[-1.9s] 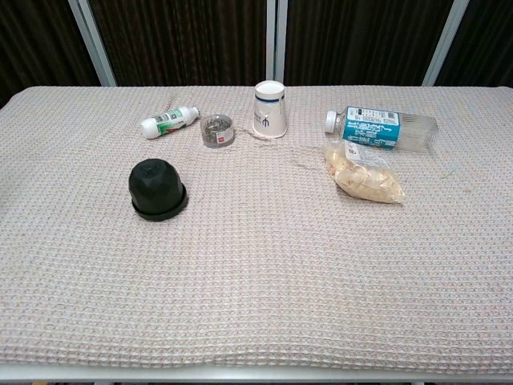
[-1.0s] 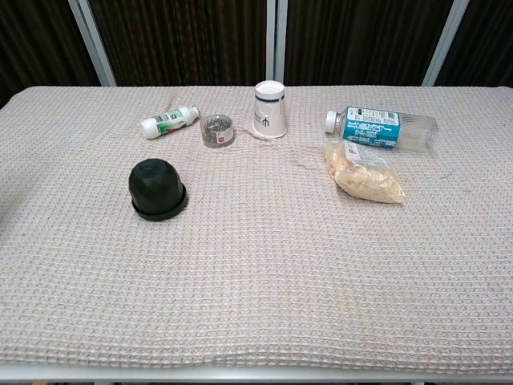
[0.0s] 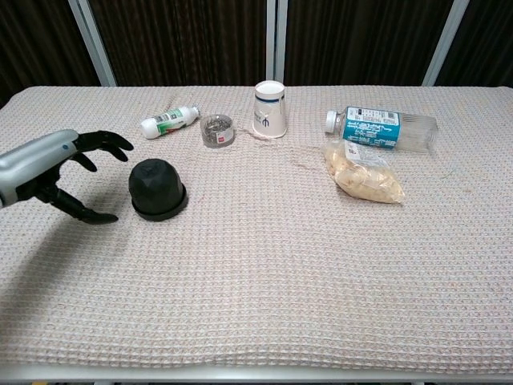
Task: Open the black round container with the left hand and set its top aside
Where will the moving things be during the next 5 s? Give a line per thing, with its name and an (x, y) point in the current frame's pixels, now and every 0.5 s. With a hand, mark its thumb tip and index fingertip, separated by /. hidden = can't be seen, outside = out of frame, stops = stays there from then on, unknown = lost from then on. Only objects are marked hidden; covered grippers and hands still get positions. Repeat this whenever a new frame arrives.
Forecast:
black dome-shaped container top: (155, 186) (155, 186) (156, 186) (157, 186) (155, 184) (153, 167) (143, 34) (135, 107) (133, 2) (153, 105) (170, 150)
black round container base: (159, 200) (159, 200) (160, 200) (160, 200) (159, 198) (159, 180) (147, 53) (140, 123) (136, 6) (156, 116) (173, 166)
left robot hand: (116, 218)/(132, 148) (145, 222)/(161, 156) (160, 225)/(177, 161) (163, 226)/(178, 163) (165, 221)/(176, 162) (164, 205)/(173, 151) (150, 79)/(164, 14) (143, 149)/(158, 87) (143, 23)/(156, 0) (156, 138)/(174, 94) (171, 190)/(191, 131)

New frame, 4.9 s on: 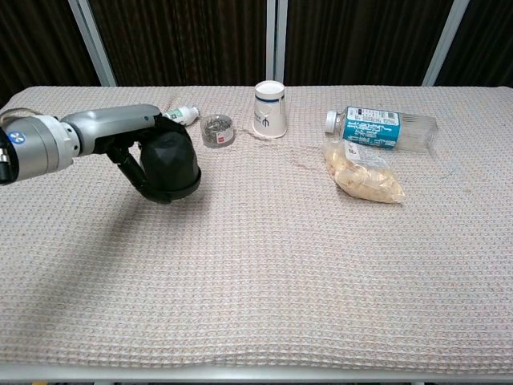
black dome-shaped container top: (169, 161) (172, 120) (184, 106) (190, 109) (207, 125) (260, 150) (146, 105) (165, 164) (163, 189) (166, 199) (165, 200)
black round container base: (172, 176) (176, 136) (188, 122) (194, 124) (211, 141) (266, 168) (151, 120) (170, 178) (167, 203) (169, 212) (169, 213)
left robot hand: (169, 201)/(190, 143) (175, 161)/(193, 100) (189, 148)/(204, 84) (195, 150)/(209, 85) (210, 170)/(229, 99) (263, 210)/(285, 112) (155, 145)/(167, 84) (174, 206)/(186, 143) (170, 228)/(187, 174) (171, 238)/(192, 167) (168, 228)/(191, 156)

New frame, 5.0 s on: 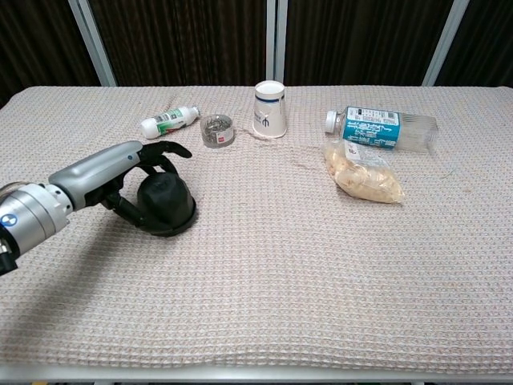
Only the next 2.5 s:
black dome-shaped container top: (165, 201) (166, 189) (141, 174) (122, 162) stops
left robot hand: (168, 228)/(191, 156) (169, 212)/(191, 143) (146, 191)/(161, 128) (122, 171)/(132, 111) (98, 158)/(111, 93) outside

